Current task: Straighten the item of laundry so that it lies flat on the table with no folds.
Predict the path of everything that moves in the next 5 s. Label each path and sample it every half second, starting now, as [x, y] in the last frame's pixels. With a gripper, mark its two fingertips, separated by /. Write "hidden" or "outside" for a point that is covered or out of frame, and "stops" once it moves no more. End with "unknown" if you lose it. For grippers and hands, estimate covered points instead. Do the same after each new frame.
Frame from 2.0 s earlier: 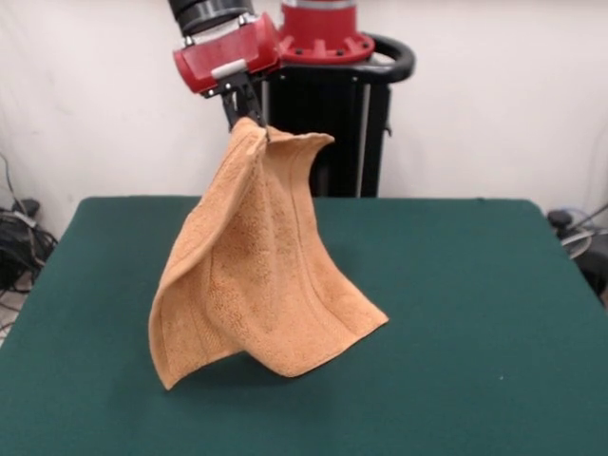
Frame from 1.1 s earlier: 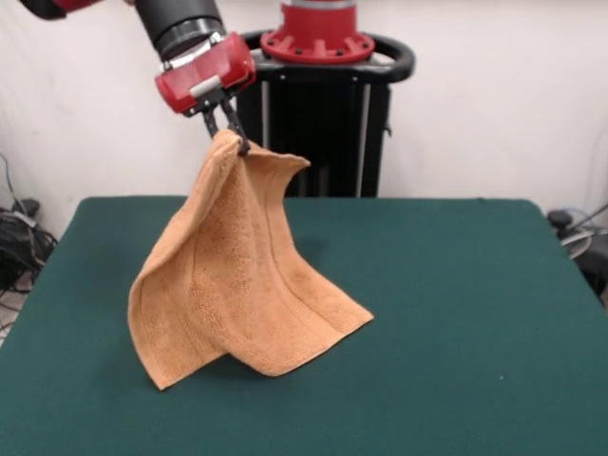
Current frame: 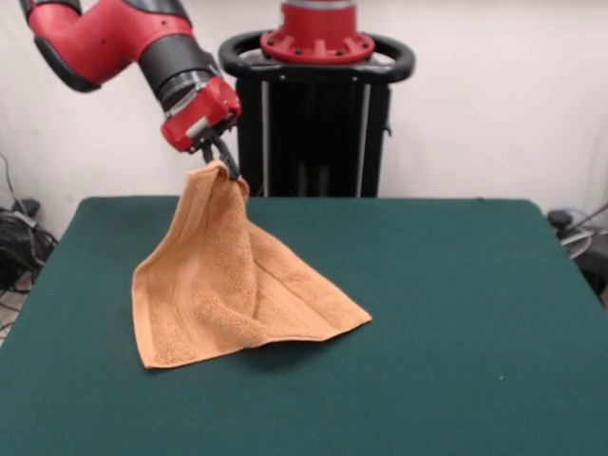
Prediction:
orange towel: [231, 281] [229, 283] [227, 284] [225, 282] [222, 280] [220, 280] [219, 280] [219, 280] [219, 281] [219, 281] [216, 277]
gripper: [235, 174]/[235, 174] [232, 184]/[232, 184] [224, 192]/[224, 192] [213, 194]/[213, 194] [201, 198]/[201, 198] [189, 204]/[189, 204] [187, 206]/[187, 206] [186, 207]/[186, 207] [185, 207]/[185, 207] [185, 204]/[185, 204] [174, 207]/[174, 207]

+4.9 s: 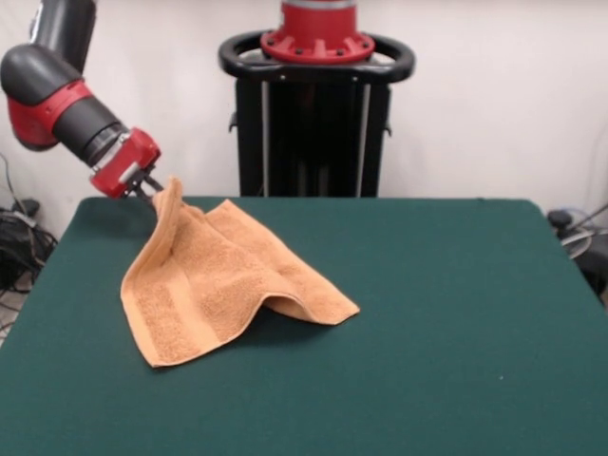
orange towel: [217, 277] [211, 274] [208, 273] [199, 268] stops
gripper: [177, 206]/[177, 206] [166, 208]/[166, 208] [158, 210]/[158, 210] [156, 211]/[151, 216] [158, 205]/[141, 224] [152, 184]/[134, 202] [126, 145]/[103, 159] [92, 133]/[63, 142] [150, 127]/[124, 139] [211, 131]/[202, 137] [221, 129]/[221, 129]

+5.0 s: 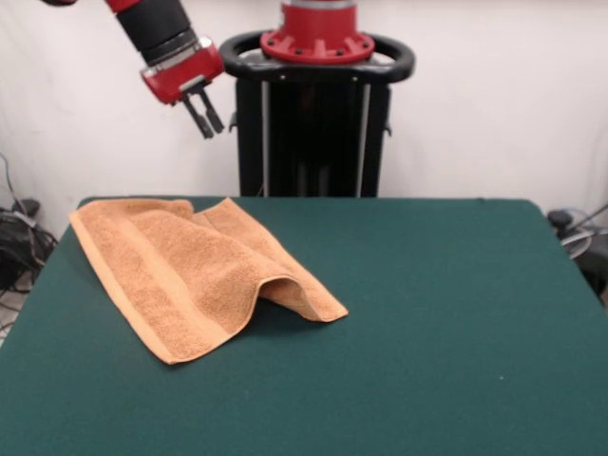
gripper: [221, 129]/[221, 129] [224, 128]/[224, 128] [205, 155]/[205, 155] [221, 168]/[221, 168] [251, 177]/[251, 177] [253, 190]/[253, 190] [225, 207]/[225, 207] [221, 222]/[221, 222] [236, 241]/[236, 241] [239, 244]/[239, 244] [239, 245]/[239, 245]

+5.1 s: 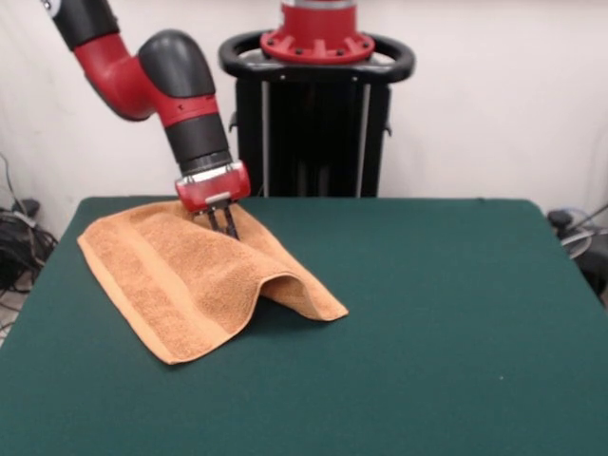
orange towel: [199, 270] [199, 270] [199, 270] [199, 270] [199, 270] [199, 270] [202, 270] [207, 269] [230, 267] [244, 264] [247, 262]
gripper: [239, 245]/[239, 245] [239, 245]/[239, 245] [239, 243]/[239, 243] [239, 243]/[239, 243] [239, 242]/[239, 242] [239, 242]/[239, 242] [240, 242]/[240, 242] [247, 239]/[247, 239] [280, 227]/[280, 227] [308, 211]/[308, 211] [314, 206]/[314, 206]

